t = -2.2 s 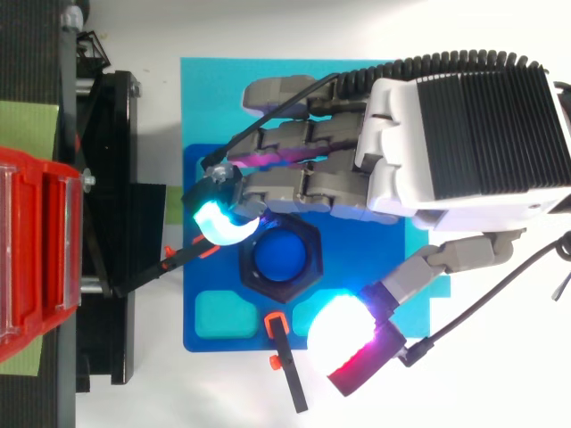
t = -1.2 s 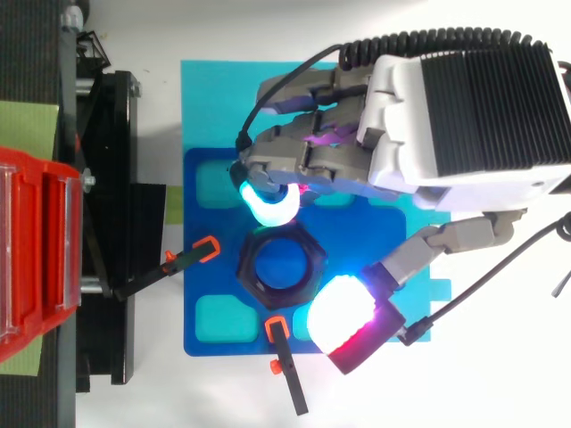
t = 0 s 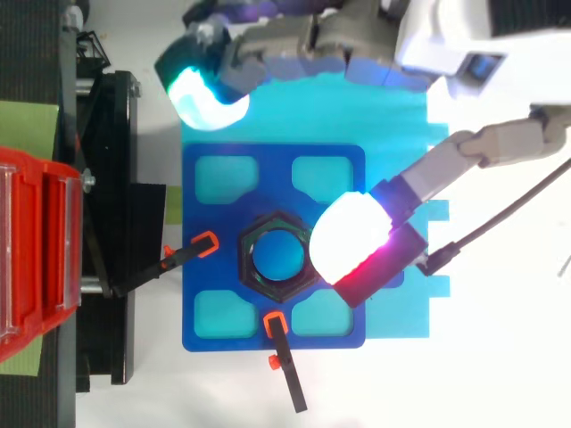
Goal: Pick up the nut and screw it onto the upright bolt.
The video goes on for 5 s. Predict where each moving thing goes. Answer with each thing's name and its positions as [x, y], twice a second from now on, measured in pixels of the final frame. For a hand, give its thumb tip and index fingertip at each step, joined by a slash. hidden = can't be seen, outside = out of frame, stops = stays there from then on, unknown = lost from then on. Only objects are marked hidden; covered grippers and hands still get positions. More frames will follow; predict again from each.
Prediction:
five-fingered robot hand: [332, 244]/[205, 112] [329, 293]/[204, 187] [330, 322]/[208, 227] [334, 337]/[217, 243] [338, 311]/[259, 231] [343, 275]/[309, 212] [343, 269]/[275, 183] [331, 291]/[226, 183] [310, 333]/[200, 226] [306, 347]/[207, 251] [309, 335]/[225, 240]

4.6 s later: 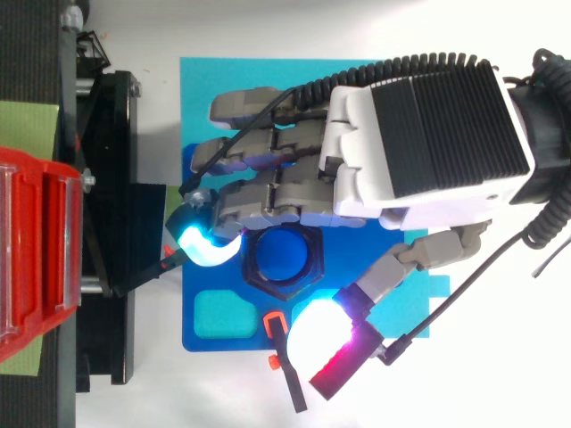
five-fingered robot hand: [308, 345]/[210, 252] [310, 333]/[229, 236] [315, 275]/[285, 197] [322, 245]/[289, 175] [319, 281]/[229, 196] [320, 303]/[198, 220] [326, 302]/[218, 235] [328, 283]/[245, 215] [333, 256]/[290, 192] [334, 262]/[251, 183] [334, 276]/[190, 178]

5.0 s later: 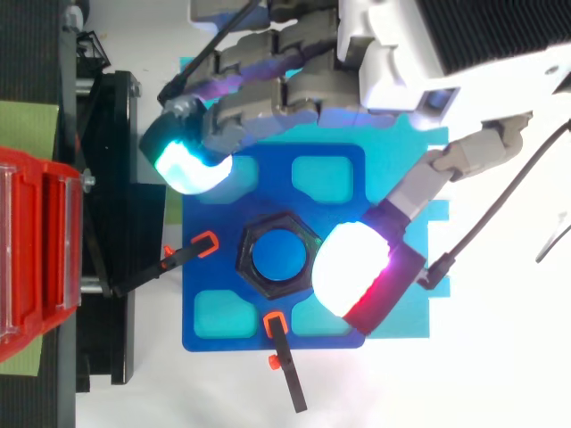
five-fingered robot hand: [334, 276]/[190, 178] [329, 307]/[202, 220] [330, 323]/[220, 241] [329, 309]/[243, 222] [334, 278]/[283, 209] [333, 270]/[264, 200] [330, 280]/[205, 195] [332, 292]/[208, 227] [333, 284]/[234, 223] [335, 256]/[285, 199] [335, 231]/[302, 175]

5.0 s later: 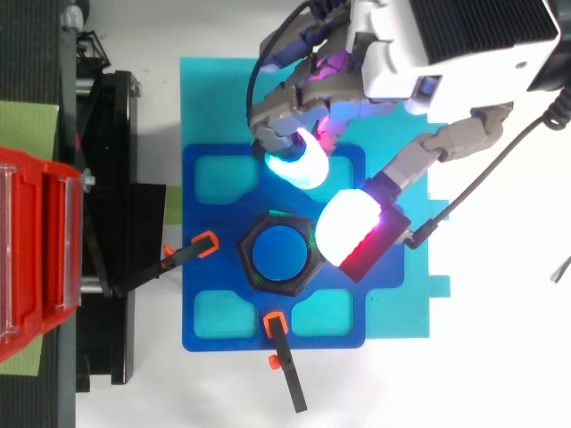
five-fingered robot hand: [335, 231]/[302, 175] [330, 226]/[211, 136] [333, 250]/[227, 161] [337, 273]/[242, 186] [330, 286]/[240, 198] [322, 296]/[234, 208] [319, 297]/[241, 211] [320, 292]/[258, 210] [320, 287]/[275, 209] [320, 244]/[272, 181] [320, 217]/[239, 142]

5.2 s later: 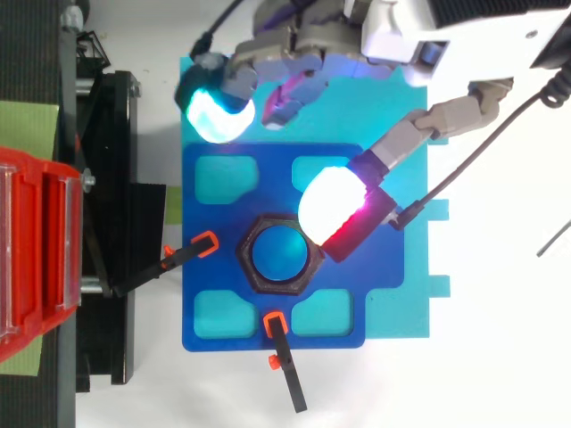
five-fingered robot hand: [318, 210]/[219, 128] [314, 248]/[199, 163] [316, 275]/[203, 191] [320, 294]/[222, 212] [323, 306]/[236, 225] [322, 305]/[243, 223] [319, 293]/[256, 212] [312, 242]/[280, 179] [302, 240]/[208, 150] [297, 358]/[155, 247] [306, 362]/[174, 262]

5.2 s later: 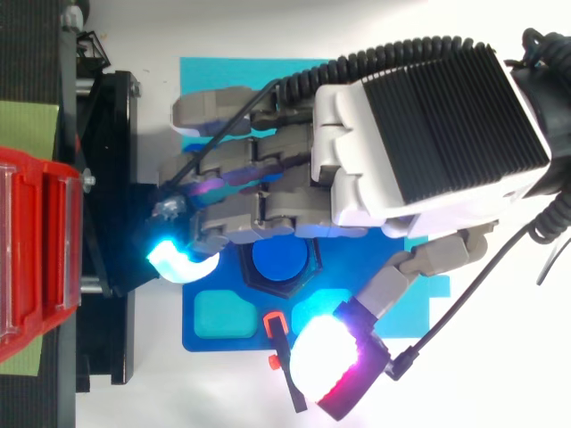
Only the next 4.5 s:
five-fingered robot hand: [310, 364]/[181, 268] [315, 356]/[195, 266] [316, 354]/[199, 265] [317, 345]/[208, 258] [318, 328]/[223, 245] [321, 303]/[247, 220] [327, 272]/[277, 202] [335, 245]/[303, 183] [337, 254]/[256, 181] [336, 306]/[219, 224]

